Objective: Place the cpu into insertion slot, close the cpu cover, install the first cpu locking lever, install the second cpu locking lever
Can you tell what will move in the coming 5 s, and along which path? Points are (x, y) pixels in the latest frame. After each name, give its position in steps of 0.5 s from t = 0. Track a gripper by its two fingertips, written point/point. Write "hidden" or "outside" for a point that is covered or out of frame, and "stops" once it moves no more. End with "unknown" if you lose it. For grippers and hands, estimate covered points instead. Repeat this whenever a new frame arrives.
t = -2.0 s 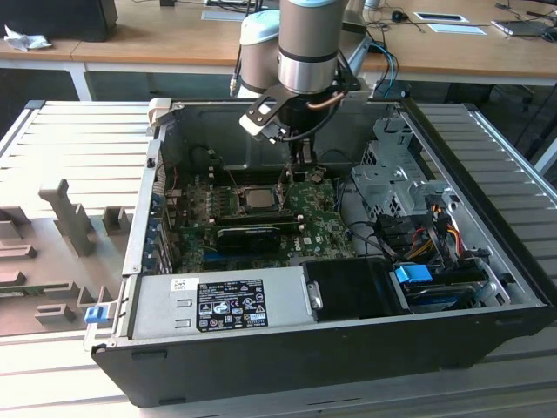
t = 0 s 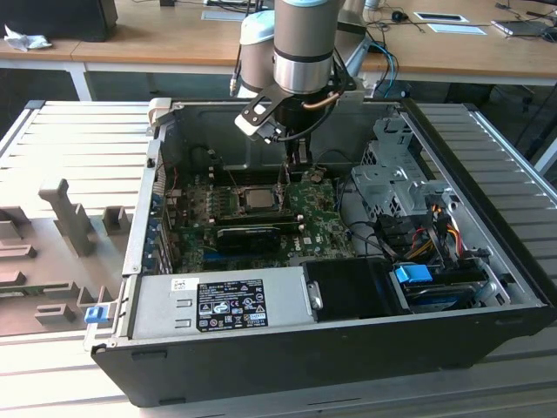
metal CPU socket cover: (283, 184) (282, 184) (282, 184) (279, 184) (276, 185) (263, 194) stops
gripper: (298, 187)/(297, 187) (297, 187)/(297, 187) (296, 187)/(296, 187) (296, 187)/(296, 187) (294, 187)/(294, 187) (293, 187)/(293, 187) (292, 187)/(292, 187) (291, 187)/(291, 187) (287, 188)/(287, 187) (280, 188)/(280, 188) (271, 189)/(270, 189)

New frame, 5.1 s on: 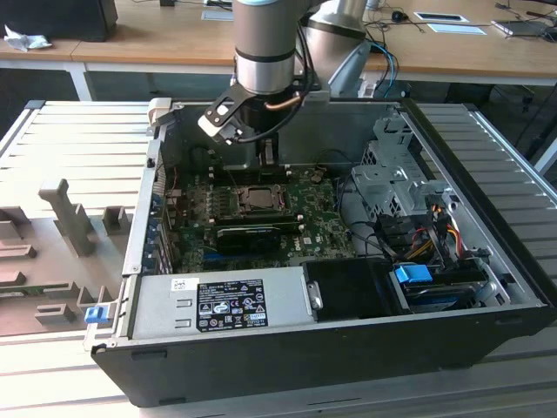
gripper: (269, 189)/(269, 189) (264, 189)/(264, 189) (261, 190)/(261, 189) (261, 188)/(261, 187) (262, 181)/(261, 181) (262, 178)/(262, 178) stops

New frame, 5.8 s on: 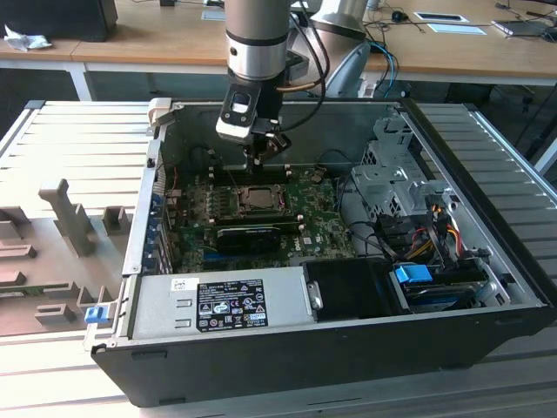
gripper: (257, 180)/(256, 180) (256, 180)/(256, 180) (256, 181)/(255, 181) (255, 181)/(255, 181) (255, 181)/(254, 181) (254, 181)/(254, 181) (248, 182)/(248, 181) (247, 182)/(246, 182) (246, 183)/(246, 183) (241, 184)/(241, 184) (236, 185)/(236, 185)

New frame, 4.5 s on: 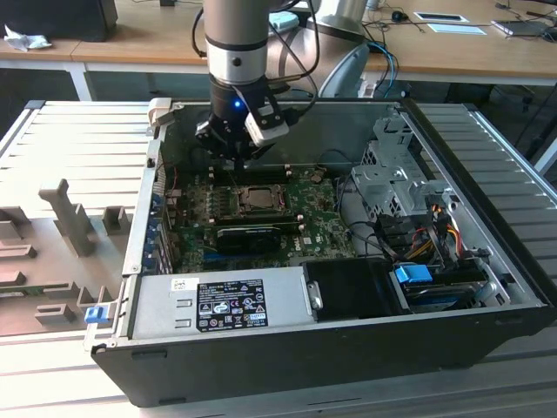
gripper: (241, 184)/(241, 184) (236, 185)/(236, 185) (224, 185)/(224, 185) (217, 182)/(216, 182) (216, 176)/(216, 176) (216, 174)/(216, 174) (218, 174)/(218, 174) stops

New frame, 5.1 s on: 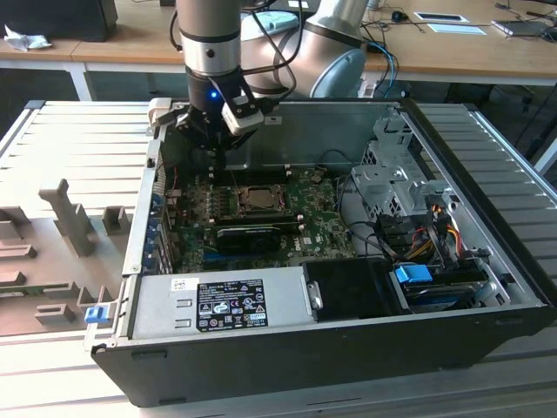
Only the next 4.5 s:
thin metal CPU locking lever: (232, 174) (233, 174) (233, 174) (233, 174) (234, 174) (235, 174) (237, 173) (238, 173) (245, 176) (255, 179)
gripper: (222, 174)/(222, 174) (223, 174)/(222, 174) (223, 174)/(223, 174) (224, 174)/(223, 174) (224, 174)/(224, 174) (228, 174)/(227, 174) (231, 174)/(231, 174) (234, 174)/(233, 174) (236, 173)/(236, 173) (239, 173)/(239, 173)

